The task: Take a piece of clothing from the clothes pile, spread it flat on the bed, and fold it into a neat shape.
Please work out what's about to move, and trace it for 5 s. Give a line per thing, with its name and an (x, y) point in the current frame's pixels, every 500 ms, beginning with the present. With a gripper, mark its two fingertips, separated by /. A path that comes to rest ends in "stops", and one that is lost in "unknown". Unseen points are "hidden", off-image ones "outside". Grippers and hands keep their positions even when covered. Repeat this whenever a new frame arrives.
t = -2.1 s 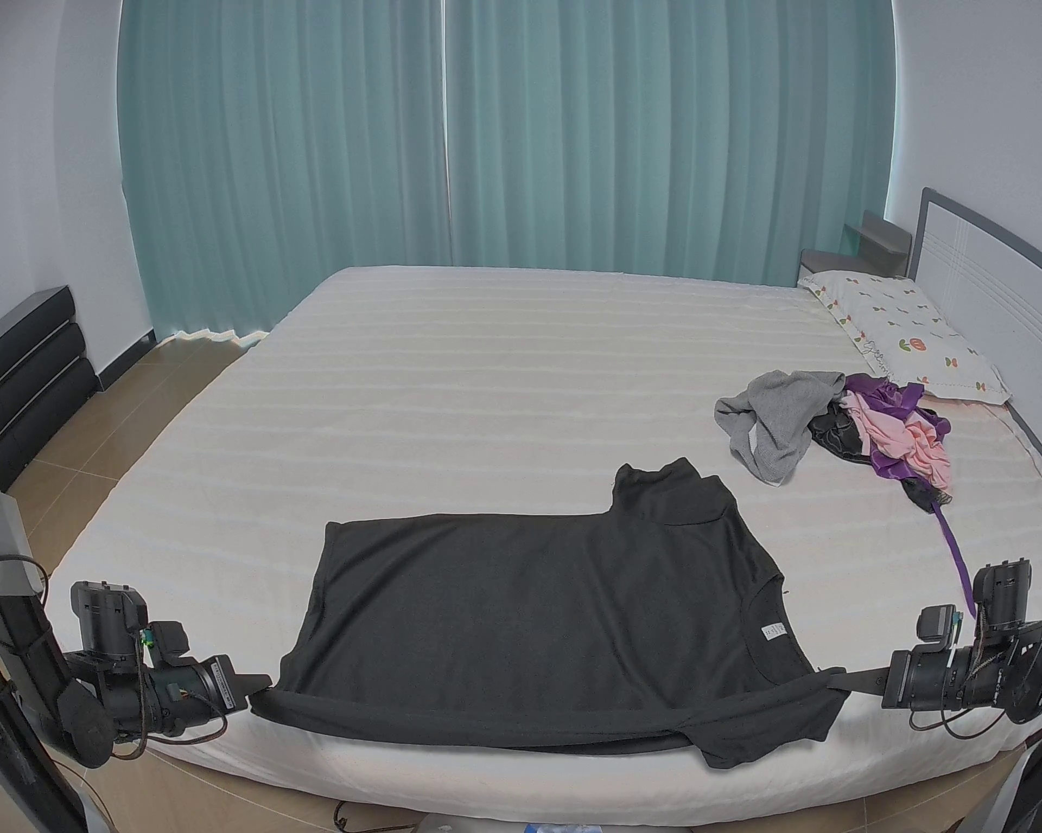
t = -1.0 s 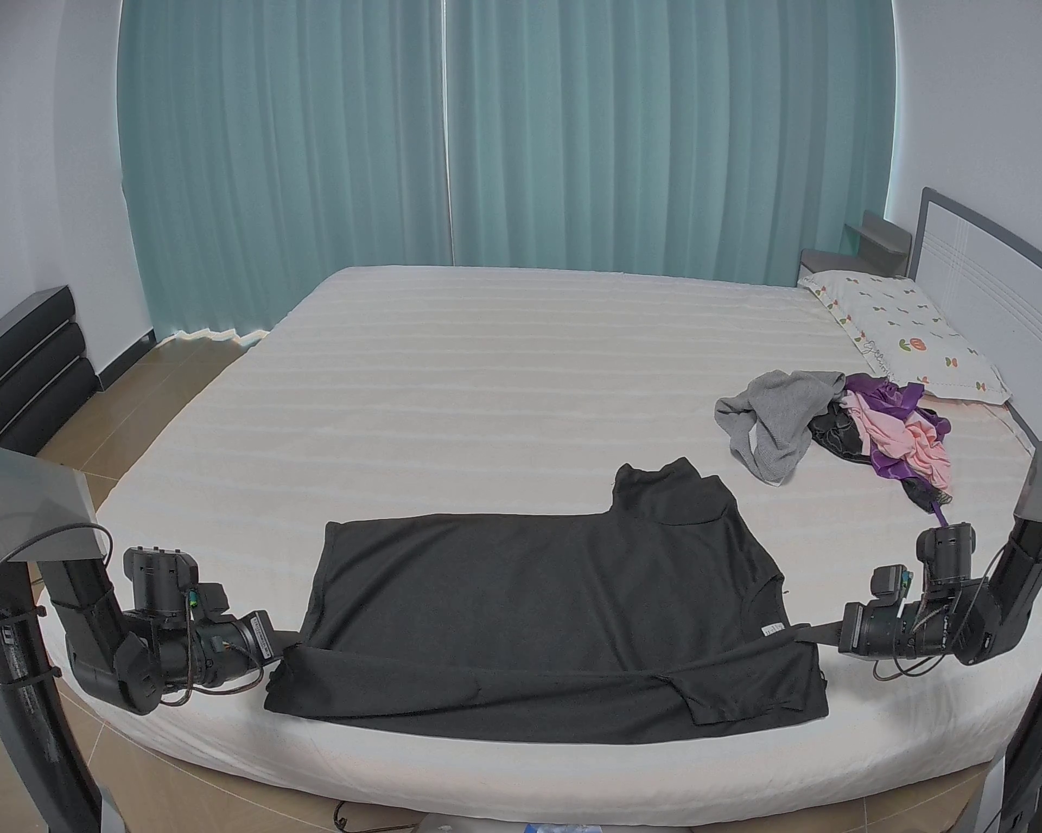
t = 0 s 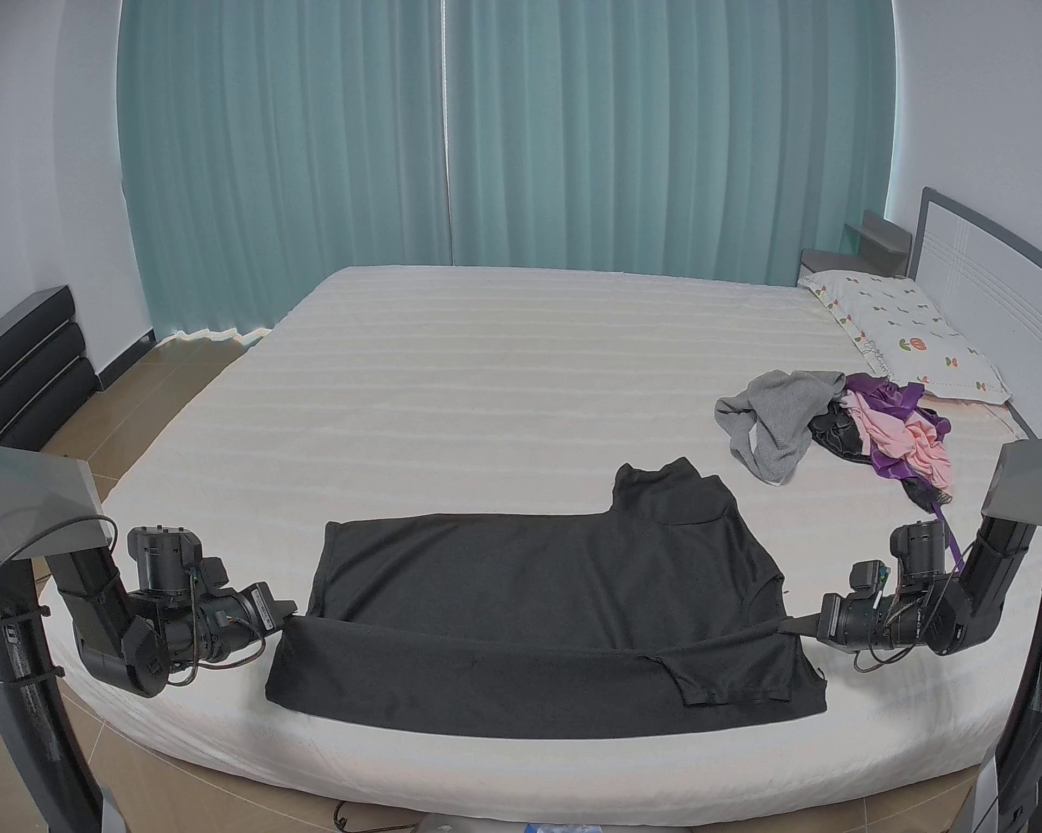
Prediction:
black T-shirt: (557, 612) (557, 610) (557, 610) (557, 610) (557, 610) (552, 582) (550, 571) stops
robot's left gripper: (290, 609)/(293, 607) (297, 614)/(300, 612) (294, 628)/(321, 614) (284, 637)/(325, 601) (268, 649)/(297, 596) (269, 657)/(296, 601) stops
robot's right gripper: (781, 629)/(784, 630) (780, 625)/(782, 626) (758, 620)/(784, 631) (765, 609)/(799, 636) (756, 631)/(791, 663) (735, 650)/(770, 690) (712, 610)/(741, 658) (692, 601)/(723, 647) (699, 608)/(732, 653) (704, 607)/(730, 643) (722, 627)/(723, 629)

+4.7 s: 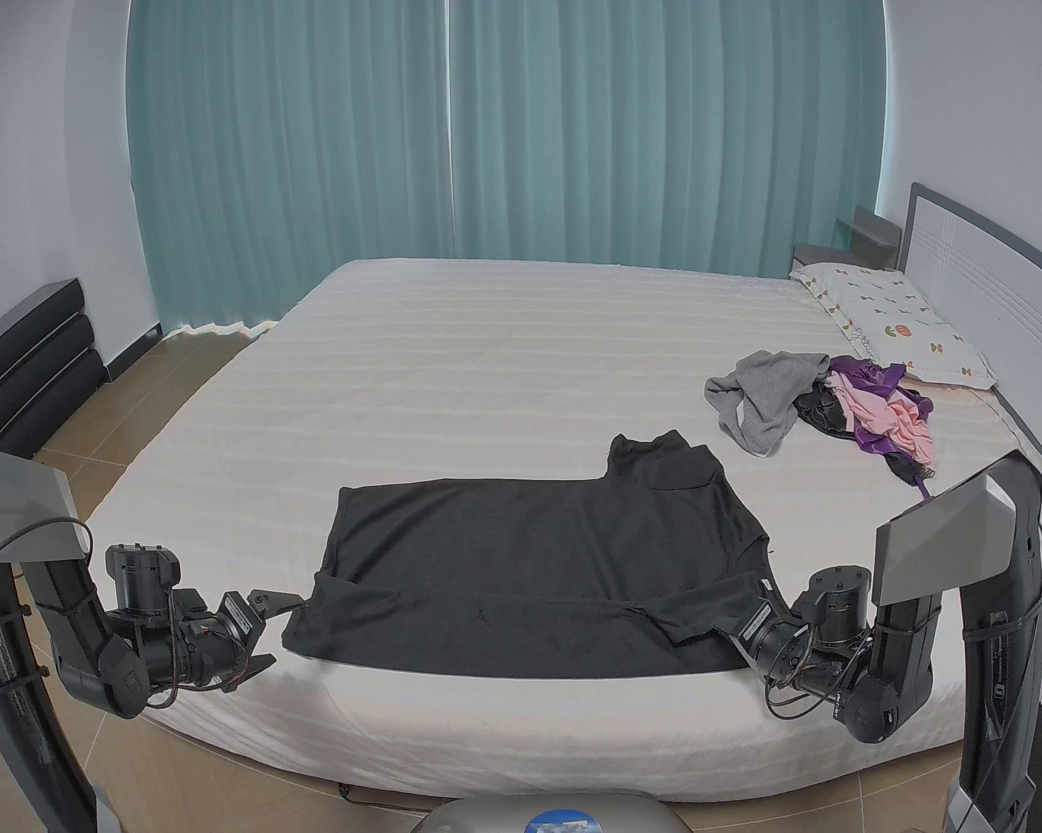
black T-shirt: (549, 566) (549, 566) (549, 566) (549, 566) (549, 566) (549, 566) (550, 566) (552, 566) (553, 566) (554, 573) (558, 602)
robot's right gripper: (718, 624)/(722, 629) (725, 627)/(727, 630) (733, 629)/(735, 632) (730, 628)/(749, 653) (745, 587)/(776, 631) (734, 601)/(767, 638) (753, 627)/(758, 633) (772, 633)/(774, 635) (771, 638)/(778, 645) (784, 585)/(811, 627) (793, 574)/(815, 621)

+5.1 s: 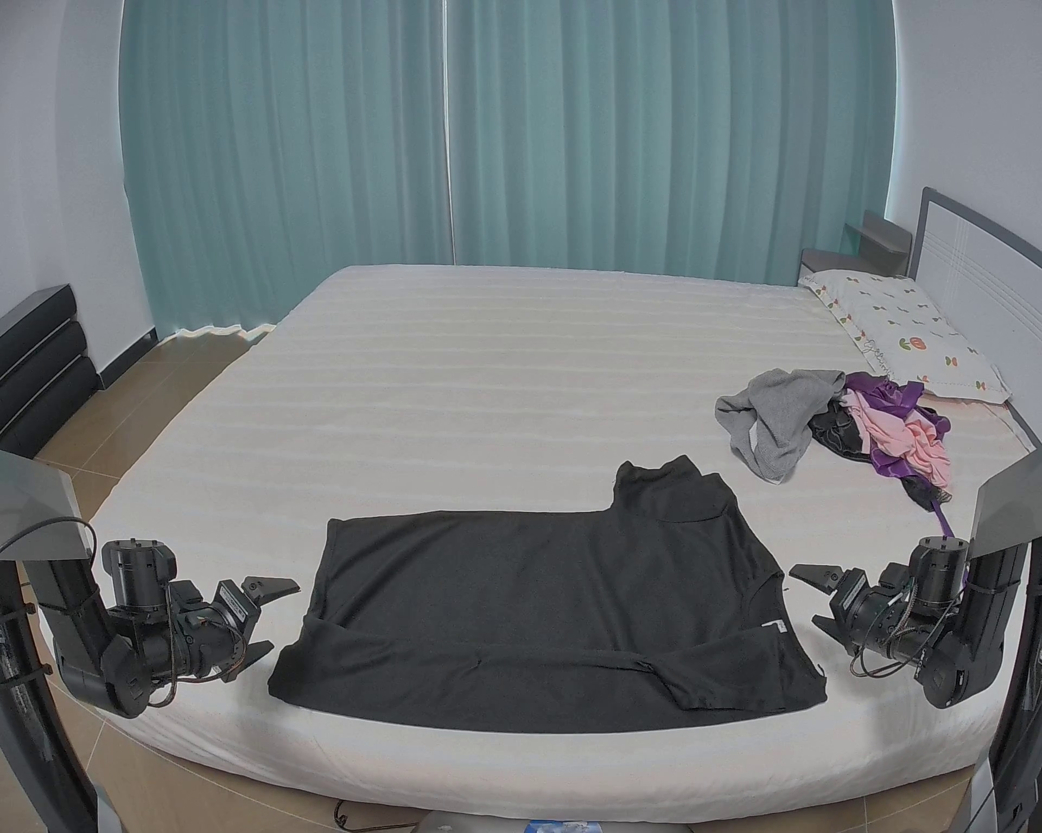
robot's left gripper: (271, 645)/(296, 588) (269, 640)/(293, 583) (264, 617)/(288, 560) (274, 546)/(299, 490) (308, 513)/(346, 472) (319, 540)/(359, 503) (336, 532)/(342, 527) (317, 516)/(320, 513) (313, 507)/(315, 505) (315, 513)/(317, 510) (315, 518)/(317, 515)
robot's right gripper: (793, 574)/(815, 620) (792, 576)/(814, 623) (790, 580)/(812, 627) (787, 587)/(809, 634) (783, 593)/(806, 639) (779, 597)/(803, 642) (779, 596)/(803, 642) (779, 596)/(803, 642) (780, 595)/(803, 640) (773, 552)/(802, 588) (723, 504)/(764, 534)

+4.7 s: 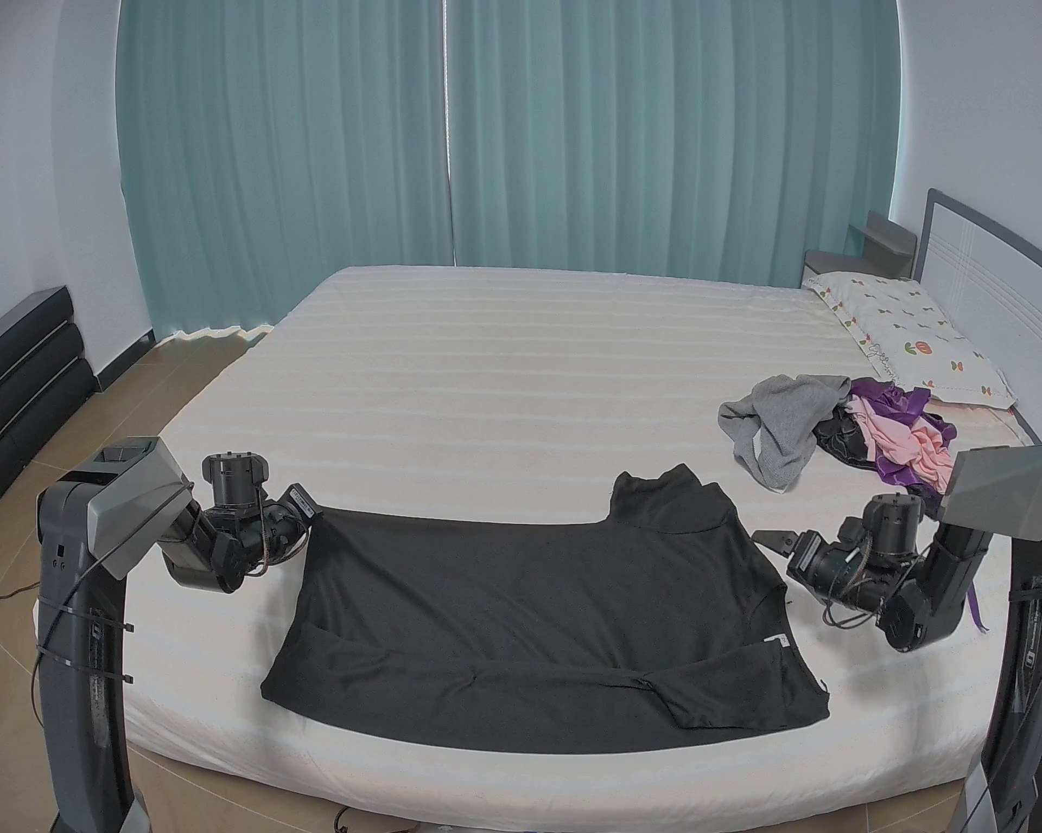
black T-shirt: (550, 618) (551, 619) (551, 619) (552, 619) (550, 614) (549, 610) (549, 609) (549, 609) (545, 623) (545, 638) (548, 653)
robot's left gripper: (315, 514)/(317, 512) (315, 520)/(317, 518) (315, 523)/(317, 521) (315, 521)/(317, 519) (309, 511)/(311, 509) (306, 503)/(308, 501) (304, 504)/(306, 502) (300, 501)/(302, 499) (299, 522)/(301, 519) (290, 545)/(293, 542) (283, 583)/(285, 580)
robot's right gripper: (755, 540)/(789, 575) (707, 488)/(751, 514) (690, 483)/(735, 505) (720, 497)/(722, 498) (735, 479)/(738, 481) (745, 470)/(747, 472) (750, 475)/(752, 477) (754, 469)/(756, 471) (754, 498)/(757, 500) (767, 531)/(769, 533) (779, 572)/(781, 574)

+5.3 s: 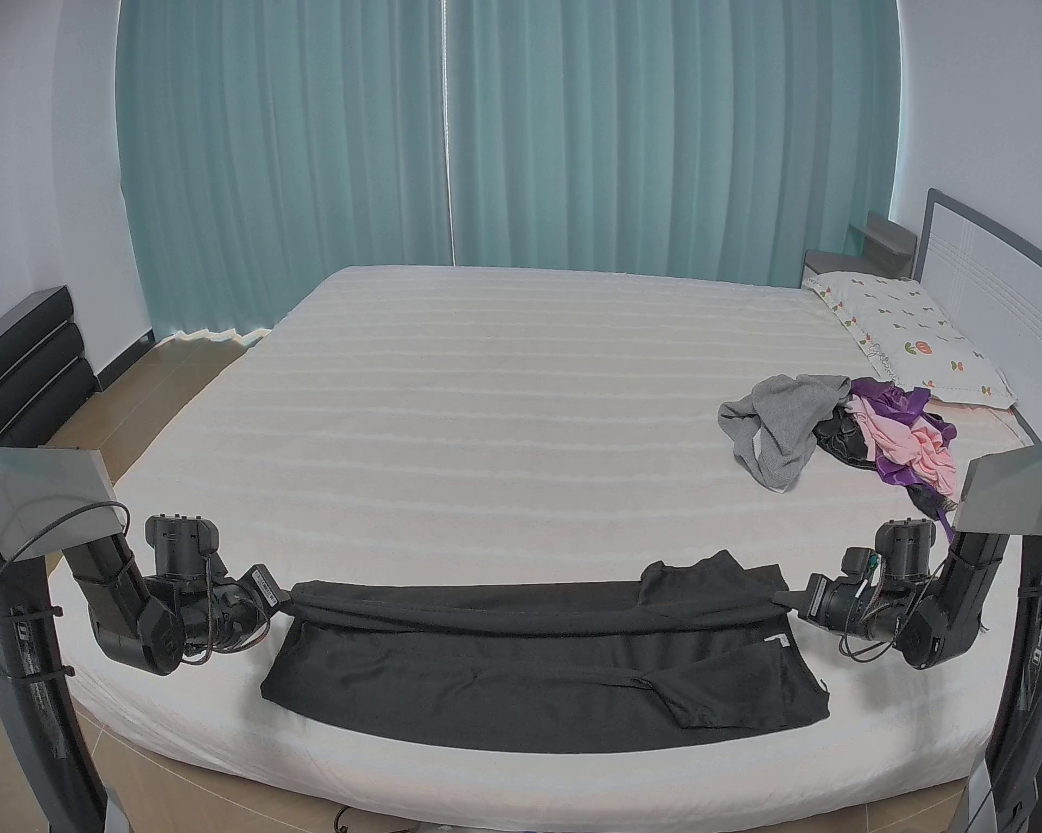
robot's left gripper: (284, 600)/(286, 598) (288, 619)/(291, 616) (268, 637)/(312, 599) (267, 588)/(307, 543) (290, 587)/(333, 547) (313, 587)/(316, 584) (299, 566)/(301, 564) (300, 572)/(302, 570) (301, 576)/(304, 573) (279, 595)/(320, 553) (270, 610)/(306, 562)
robot's right gripper: (777, 599)/(779, 600) (777, 635)/(779, 636) (760, 619)/(796, 636) (764, 562)/(796, 594) (764, 559)/(792, 596) (764, 562)/(792, 598) (761, 558)/(790, 595) (772, 574)/(776, 578) (779, 569)/(781, 571) (765, 553)/(796, 590) (773, 551)/(800, 594)

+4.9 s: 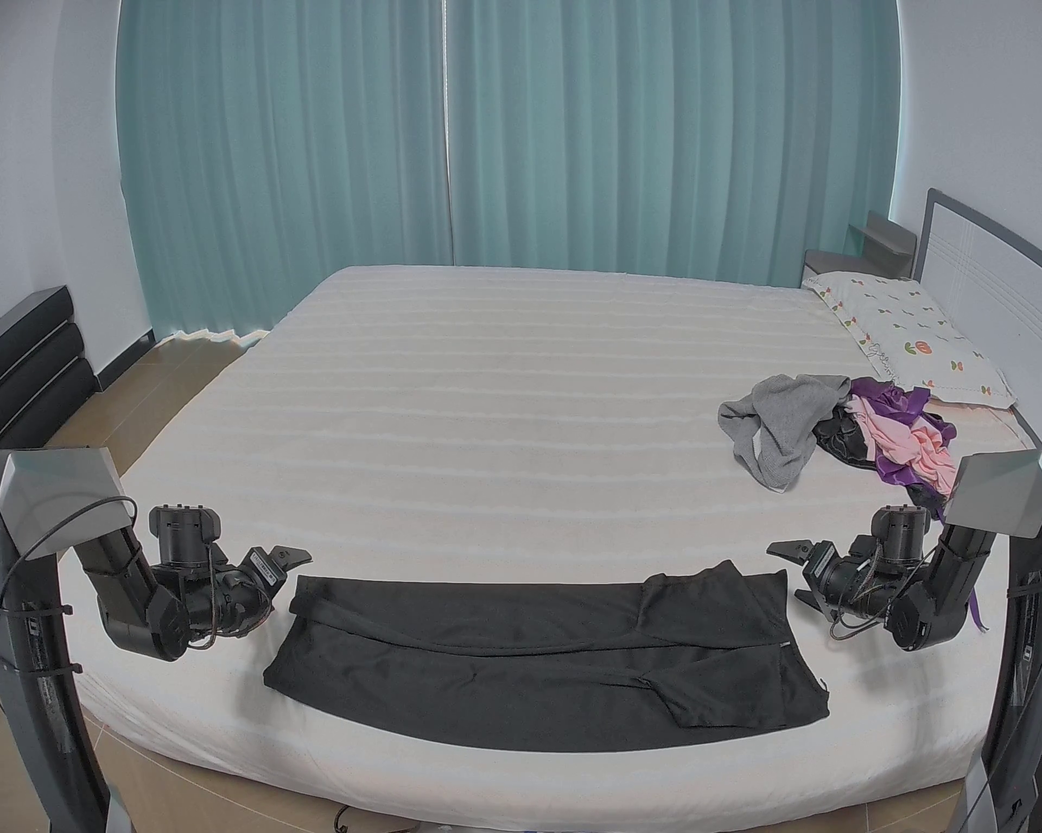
black T-shirt: (549, 659) (549, 626) stops
robot's left gripper: (271, 606)/(308, 559) (270, 628)/(308, 582) (276, 646)/(321, 607) (283, 646)/(286, 644) (278, 661)/(281, 658) (261, 669)/(291, 650) (262, 610)/(308, 572) (293, 603)/(341, 579) (301, 607)/(341, 587) (304, 606)/(307, 604) (301, 604)/(305, 603)
robot's right gripper: (772, 552)/(798, 595) (775, 551)/(801, 595) (774, 552)/(801, 596) (775, 552)/(801, 595) (775, 553)/(801, 597) (775, 553)/(801, 596) (775, 553)/(801, 596) (773, 554)/(799, 597) (772, 555)/(799, 598) (774, 551)/(801, 595) (759, 569)/(789, 603)

